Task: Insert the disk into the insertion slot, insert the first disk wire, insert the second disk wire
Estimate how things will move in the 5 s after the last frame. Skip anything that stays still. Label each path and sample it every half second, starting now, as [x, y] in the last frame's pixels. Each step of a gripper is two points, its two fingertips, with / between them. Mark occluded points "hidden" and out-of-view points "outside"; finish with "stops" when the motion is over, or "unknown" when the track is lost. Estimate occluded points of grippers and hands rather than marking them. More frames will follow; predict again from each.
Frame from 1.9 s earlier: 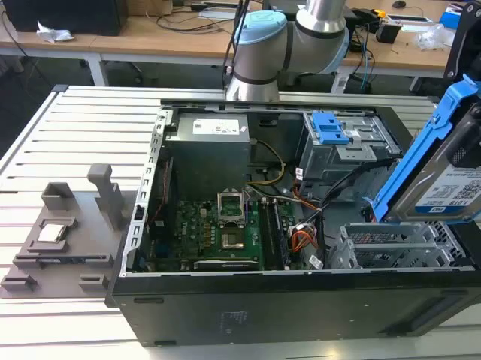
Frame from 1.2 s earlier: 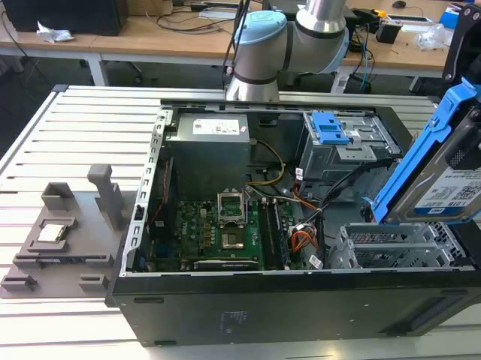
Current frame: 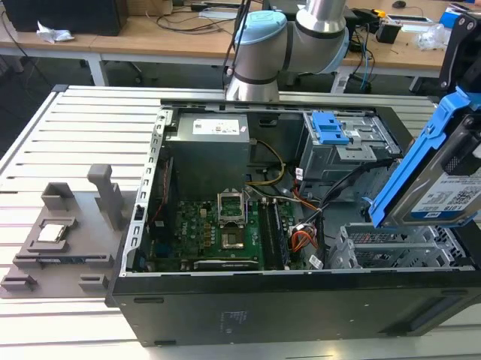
hard disk in blue caddy: [461, 168] [459, 171] [457, 174] [454, 177] [452, 180] [450, 183] [448, 185] [446, 188] [445, 190] [443, 192] [441, 194]
gripper: [440, 146]/[457, 166] [439, 148]/[456, 168] [437, 152]/[453, 172] [434, 156]/[450, 176] [432, 159]/[448, 178] [430, 162]/[445, 181] [428, 164]/[443, 184] [426, 167]/[441, 187] [425, 168]/[440, 188] [423, 171]/[438, 191] [421, 174]/[435, 194]

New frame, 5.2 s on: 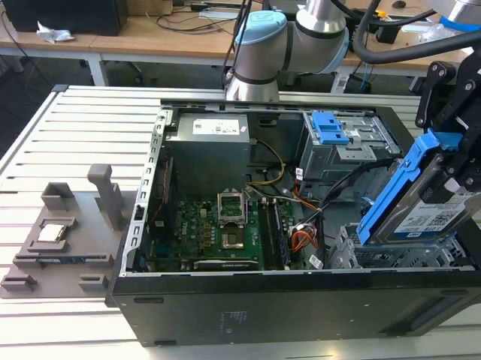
hard disk in blue caddy: [440, 195] [436, 194] [431, 192] [427, 195] [422, 198] [419, 201] [418, 203] [416, 205] [414, 207] [412, 210] [410, 213]
gripper: [420, 175]/[434, 194] [416, 171]/[429, 190] [411, 172]/[424, 190] [408, 175]/[421, 193] [404, 179]/[416, 197] [402, 182]/[413, 200] [400, 184]/[412, 202] [399, 186]/[410, 204] [398, 188]/[409, 206] [396, 191]/[407, 209] [394, 193]/[405, 211]

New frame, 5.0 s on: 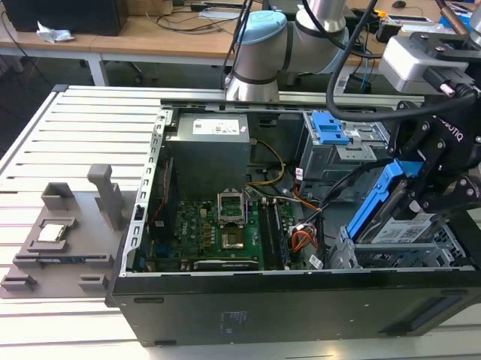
hard disk in blue caddy: [410, 213] [408, 215] [407, 216] [397, 229] [384, 244] [372, 259] [369, 262] stops
gripper: [394, 193]/[405, 211] [392, 197]/[403, 215] [391, 198]/[402, 216] [391, 198]/[402, 216] [390, 196]/[403, 219] [394, 205]/[397, 211] [396, 208]/[396, 208] [396, 208]/[396, 208] [404, 208]/[405, 208] [405, 210]/[406, 211] [403, 214]/[404, 214]

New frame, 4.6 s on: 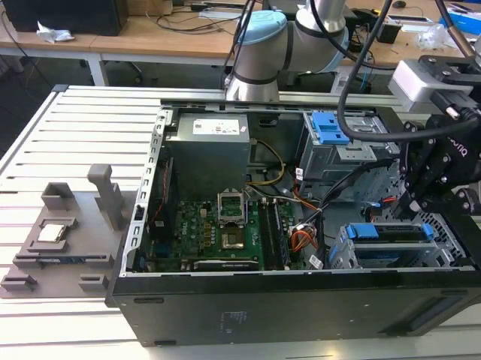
gripper: [405, 211]/[405, 211] [403, 215]/[403, 215] [404, 218]/[404, 219] [404, 221]/[404, 221] [404, 221]/[404, 221] [404, 221]/[405, 221] [401, 213]/[409, 229] [402, 210]/[412, 227] [404, 207]/[414, 225] [405, 204]/[415, 221] [412, 199]/[421, 216]

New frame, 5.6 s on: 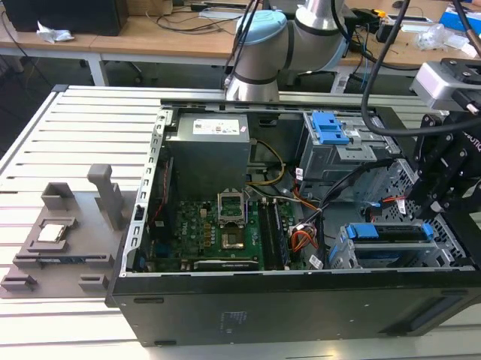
gripper: [416, 196]/[426, 212] [418, 195]/[429, 211] [418, 196]/[431, 212] [418, 196]/[432, 212] [421, 193]/[434, 208] [419, 187]/[432, 202] [419, 186]/[432, 200] [419, 187]/[431, 201] [418, 191]/[431, 205] [419, 191]/[431, 205] [423, 196]/[427, 200]

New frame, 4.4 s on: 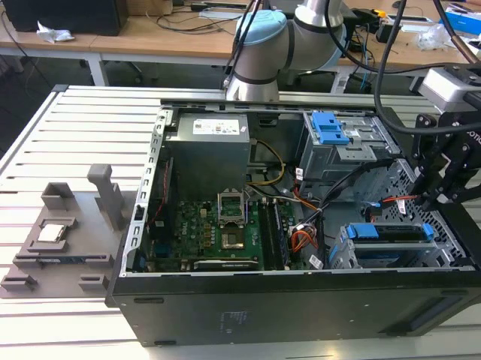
red and orange disk power wire: [392, 200] [393, 201] [393, 201] [393, 201] [392, 205] [390, 209] stops
gripper: [419, 191]/[431, 205] [423, 196]/[427, 200] [423, 196]/[427, 200] [423, 196]/[427, 200] [421, 203]/[425, 208] [419, 214]/[423, 219] [415, 215]/[419, 220] [415, 216]/[418, 220] [415, 216]/[418, 220] [414, 216]/[416, 220] [409, 217]/[412, 221]

